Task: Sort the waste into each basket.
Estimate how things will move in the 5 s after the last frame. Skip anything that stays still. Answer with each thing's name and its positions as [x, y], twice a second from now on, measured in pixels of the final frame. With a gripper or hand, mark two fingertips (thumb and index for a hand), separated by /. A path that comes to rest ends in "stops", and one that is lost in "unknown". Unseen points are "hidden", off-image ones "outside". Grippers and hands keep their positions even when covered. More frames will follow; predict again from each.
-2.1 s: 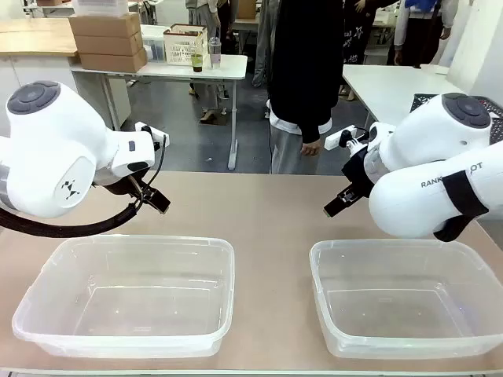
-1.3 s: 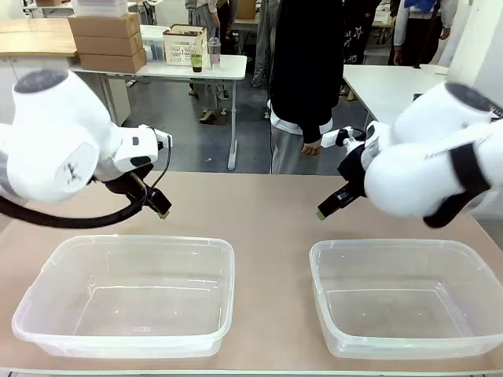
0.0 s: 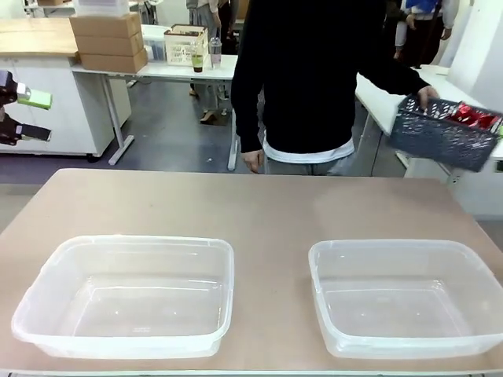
dark gray perforated basket: [446, 134] [432, 181] [429, 196] stops
crushed red can: [464, 115] [447, 174] [442, 191] [442, 191] [442, 192] [442, 192] hidden hidden hidden hidden hidden
crushed red can: [483, 121] [469, 176] [464, 193] [464, 193] [465, 195] [466, 196] hidden hidden hidden hidden hidden
short clear plastic container: hidden [417, 192] [417, 198] [417, 198] [417, 198] [417, 198] hidden hidden [423, 202] stops
tall clear plastic bottle: hidden [407, 179] [407, 186] [408, 187] [409, 190] [409, 192] hidden hidden [415, 192] stops
hand on the left: [261, 166]/[256, 173] [272, 167]/[267, 173] [306, 156]/[301, 162] [372, 142]/[366, 149] [428, 162]/[427, 175] [460, 179]/[464, 196] outside outside outside outside [428, 203]/[420, 211]
hand on the right: [424, 108]/[433, 106] [435, 152]/[450, 149] [427, 166]/[449, 168] [409, 166]/[440, 175] outside outside outside outside outside outside outside
robot's left gripper: [48, 105]/[49, 134] [65, 107]/[60, 133] [79, 138]/[69, 156] [45, 176]/[21, 180] [39, 197]/[15, 197] [34, 232]/outside [47, 238]/[3, 237] [65, 234]/[22, 228] [72, 247]/[31, 241] [69, 266]/[34, 262] [78, 257]/[58, 254]
robot's right gripper: [493, 167]/[498, 133] [467, 156]/[466, 124] [410, 131]/[403, 98] [268, 188]/[230, 173] [259, 201]/[220, 191] [254, 287]/[202, 290] [251, 299]/[200, 300] [259, 292]/[210, 286] [250, 278]/[203, 270] [238, 281]/[215, 278] [231, 284]/[224, 283]

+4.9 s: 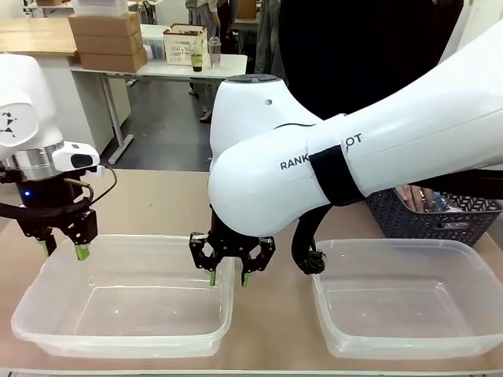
clear plastic bin: [128, 295] [128, 293] [128, 282] [152, 272] [179, 261] [206, 247] [249, 228] [271, 210] stops
crushed black Pepsi can: hidden hidden hidden [419, 184] [422, 176] [427, 164] [427, 168] [431, 191] [425, 183] [418, 163] [336, 113]
tall clear plastic bottle: [415, 192] [415, 192] [415, 192] [415, 192] [415, 192] [415, 192] [415, 192] [415, 192] [414, 191] [412, 185] [411, 182]
hand on the left: [428, 203]/[420, 211] outside [435, 203]/[418, 211] [425, 183]/[412, 192] [415, 169]/[403, 181] [405, 163]/[394, 178] [419, 161]/[408, 178] [441, 194]/[435, 205] [423, 175]/[415, 185] [417, 153]/[409, 173] [333, 104]/[334, 135]
hand on the right: outside outside outside [434, 171]/[449, 196] [438, 166]/[450, 187] [444, 157]/[453, 171] [435, 153]/[446, 168] [438, 178]/[455, 196] [427, 171]/[441, 190] [428, 153]/[436, 172] [417, 157]/[424, 173]
robot's left gripper: [81, 258]/[52, 253] [74, 257]/[65, 256] [72, 248]/[68, 247] [83, 227]/[79, 226] [102, 228]/[98, 227] [112, 221]/[109, 221] [177, 193]/[174, 192] [203, 170]/[200, 169] stops
robot's right gripper: [240, 283]/[215, 280] [233, 284]/[227, 284] [234, 280]/[229, 279] [260, 260]/[255, 260] [283, 261]/[278, 261] [291, 256]/[286, 255] [342, 221]/[337, 220] [366, 206]/[361, 205] stops

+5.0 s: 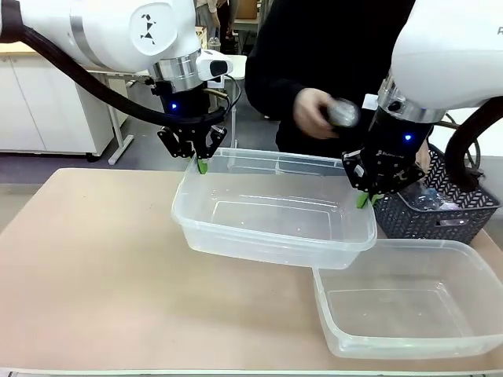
clear plastic bin: [274, 208] [274, 208] [274, 208] [274, 208] [274, 208] [274, 208] [274, 208] [274, 208] [274, 206] [267, 191] [246, 160]
crushed black Pepsi can: [336, 113] [278, 191] [282, 208] [287, 225] [289, 236] [289, 237] [289, 238] [288, 238] [288, 236] [281, 222] [260, 189]
crushed red can: hidden hidden hidden hidden [268, 202] [264, 207] [260, 212] [257, 214] [257, 212] [250, 199] [232, 167]
crushed red can: hidden hidden hidden hidden hidden [297, 163] [309, 203] [317, 221] [317, 220] [310, 206] [284, 174]
hand on the left: [333, 104]/[334, 135] [289, 151]/[276, 169] [292, 147]/[278, 162] [295, 142]/[281, 156] [297, 142]/[284, 155] [297, 147]/[289, 163] [302, 132]/[297, 143] [265, 130]/[263, 146] [230, 126]/[242, 151] [208, 129]/[230, 156] [199, 109]/[232, 151]
hand on the right: [417, 157]/[424, 173] [415, 153]/[420, 165] outside outside outside outside [420, 137]/[422, 148] [404, 135]/[410, 144] [344, 140]/[345, 156] [328, 121]/[304, 159] [316, 121]/[290, 154]
robot's left gripper: [203, 170]/[200, 170] [203, 170]/[200, 170] [203, 170]/[200, 170] [203, 170]/[200, 170] [203, 170]/[200, 170] [203, 170]/[200, 170] [203, 170]/[200, 170] [203, 170]/[200, 170] [203, 170]/[200, 170] [197, 159]/[194, 159] [181, 134]/[177, 134]
robot's right gripper: [365, 206]/[361, 205] [365, 206]/[361, 205] [365, 206]/[361, 205] [365, 206]/[361, 205] [365, 206]/[361, 205] [365, 206]/[361, 205] [365, 206]/[361, 205] [365, 206]/[361, 205] [365, 206]/[361, 205] [355, 183]/[351, 182] [323, 153]/[319, 153]

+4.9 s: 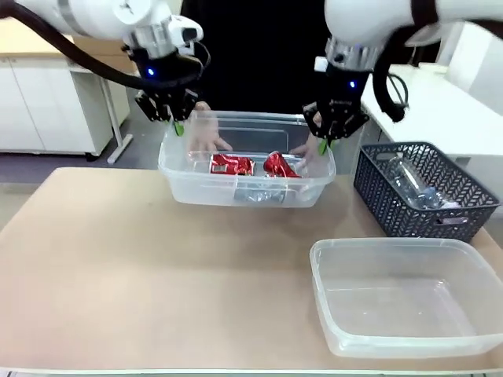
clear plastic bin: [247, 159] [245, 163] [244, 161] [246, 162] [248, 163] [248, 163] [248, 164] [247, 164] [247, 163] [252, 156] [213, 141]
crushed black Pepsi can: [261, 188] [257, 190] [257, 188] [258, 188] [260, 188] [260, 189] [259, 190] [259, 190] [259, 189] [263, 180] [218, 160]
crushed red can: [232, 167] [232, 169] [231, 167] [233, 168] [234, 168] [234, 169] [234, 171] [234, 171] [233, 171] [238, 164] [206, 144]
crushed red can: [284, 173] [284, 176] [283, 174] [284, 174] [286, 176] [285, 176] [285, 177] [284, 177] [283, 176] [282, 167] [239, 157]
hand on the left: [198, 107]/[231, 149] [203, 114]/[233, 154] [201, 112]/[231, 152] [202, 115]/[233, 153] [205, 117]/[234, 155] [204, 118]/[233, 155] [203, 119]/[232, 155] [202, 119]/[231, 155] [201, 119]/[230, 155] [197, 113]/[226, 151] [165, 107]/[179, 134]
hand on the right: [317, 119]/[289, 152] [314, 124]/[293, 158] [314, 123]/[292, 156] [314, 123]/[292, 158] [318, 124]/[295, 159] [316, 124]/[294, 160] [313, 125]/[292, 160] [311, 125]/[291, 160] [309, 124]/[290, 159] [306, 118]/[289, 151] [278, 113]/[265, 151]
robot's left gripper: [182, 134]/[179, 134] [184, 140]/[181, 140] [182, 137]/[180, 137] [190, 137]/[171, 136] [195, 123]/[161, 121] [181, 128]/[142, 126] [182, 132]/[144, 131] [182, 132]/[144, 131] [182, 132]/[144, 131] [166, 130]/[125, 132] [152, 143]/[108, 145]
robot's right gripper: [327, 154]/[323, 153] [322, 157]/[318, 156] [322, 155]/[318, 155] [336, 151]/[308, 148] [350, 135]/[312, 124] [368, 136]/[331, 120] [369, 139]/[332, 124] [370, 139]/[332, 124] [370, 139]/[332, 124] [433, 138]/[395, 114] outside/[461, 148]

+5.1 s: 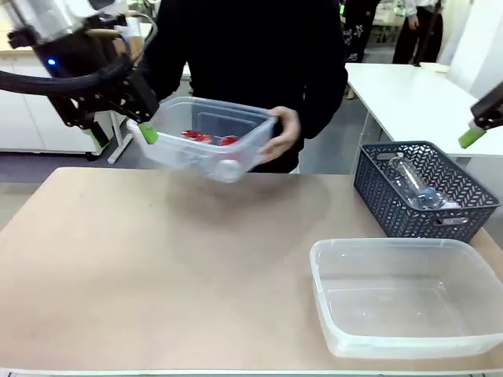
clear plastic bin: [203, 137] [75, 174] [73, 183] [72, 188] stops
clear plastic bin: [410, 298] [410, 298] [410, 298] [410, 298] [410, 298] [410, 298] [410, 298] [409, 298] [407, 291] [376, 247] [301, 200]
dark gray perforated basket: [427, 192] [427, 192] [427, 192] [427, 193] [426, 193] [425, 193] [425, 194] [420, 193] [417, 191] [417, 192] [419, 196]
crushed black Pepsi can: [206, 156] [63, 184] [63, 191] [63, 195] stops
crushed red can: [197, 140] [97, 173] [94, 181] [91, 185] stops
crushed red can: [228, 156] [67, 201] [65, 210] [64, 216] stops
plastic bottle with pink label: [443, 205] [443, 205] [443, 205] [443, 204] [443, 202] [443, 200] [429, 200] [425, 203] [416, 199] [412, 198] [410, 200]
tall clear plastic bottle: [411, 182] [411, 182] [411, 182] [411, 183] [412, 186] [413, 188] [428, 200] [433, 203] [432, 202] hidden [431, 205]
hand on the left: [157, 106]/[167, 130] [106, 108]/[110, 145] outside outside outside [435, 204]/[413, 207] [424, 190]/[417, 198] [439, 201]/[426, 207] [428, 189]/[418, 199] [427, 187]/[419, 204] [437, 201]/[428, 211]
hand on the right: [271, 112]/[259, 152] [253, 132]/[244, 146] [289, 149]/[288, 157] [327, 160]/[334, 167] [368, 162]/[384, 176] [408, 163]/[433, 184] [404, 152]/[421, 171] [401, 152]/[416, 165] [407, 159]/[421, 175] [401, 156]/[413, 172] outside
robot's left gripper: [153, 142]/[109, 145] [235, 174]/[186, 186] [302, 249]/[248, 258] [308, 250]/[255, 261] [330, 284]/[280, 289] [340, 290]/[294, 296] [337, 293]/[303, 297] [324, 295]/[314, 297] [319, 292]/[317, 293] [284, 258]/[281, 258] [191, 193]/[189, 193]
robot's right gripper: outside/[460, 147] outside/[482, 211] outside/[501, 231] outside/[498, 245] outside/[488, 276] outside/[488, 287] outside/[487, 300] outside/[497, 307] outside/[501, 303] outside/[500, 281] [415, 211]/[410, 210]

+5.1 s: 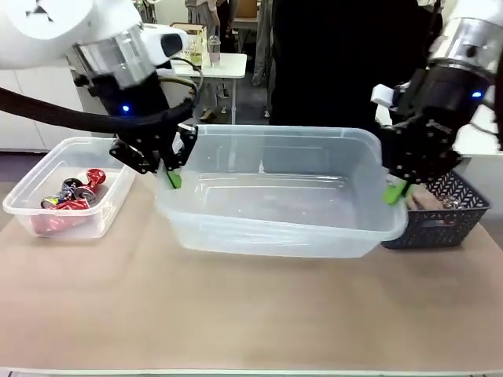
clear plastic bin: [281, 191] [263, 204] [260, 215] stops
plastic bottle with pink label: [410, 200] [408, 198] [410, 202] [411, 189] [368, 146] [324, 172] [281, 199] [247, 225] [249, 245] [246, 247] [242, 249]
short clear plastic container: hidden hidden hidden hidden hidden hidden hidden [288, 129] [262, 201] [242, 207] [222, 212]
tall clear plastic bottle: [431, 205] [432, 207] [431, 208] [429, 207] [426, 203] [416, 192] [405, 182] [400, 172] [401, 172] [354, 183] [307, 194]
hand on the left: [440, 205]/[431, 212] [409, 181]/[399, 195] [435, 207]/[426, 213] [406, 177]/[396, 196] [360, 126]/[351, 153] [334, 113]/[324, 143] [308, 100]/[297, 132] [285, 100]/[272, 131] [274, 139]/[261, 155] [261, 122]/[256, 142] [248, 105]/[252, 128]
hand on the right: outside [409, 157]/[418, 169] [409, 163]/[420, 182] [410, 166]/[434, 191] outside outside outside [394, 160]/[402, 174] [393, 152]/[399, 168] [372, 136]/[372, 155] [351, 120]/[345, 141]
robot's left gripper: [180, 186]/[178, 186] [172, 196]/[170, 196] [176, 207]/[175, 207] stops
robot's right gripper: [398, 206]/[394, 205] [365, 214]/[361, 213] [355, 221]/[351, 219] stops

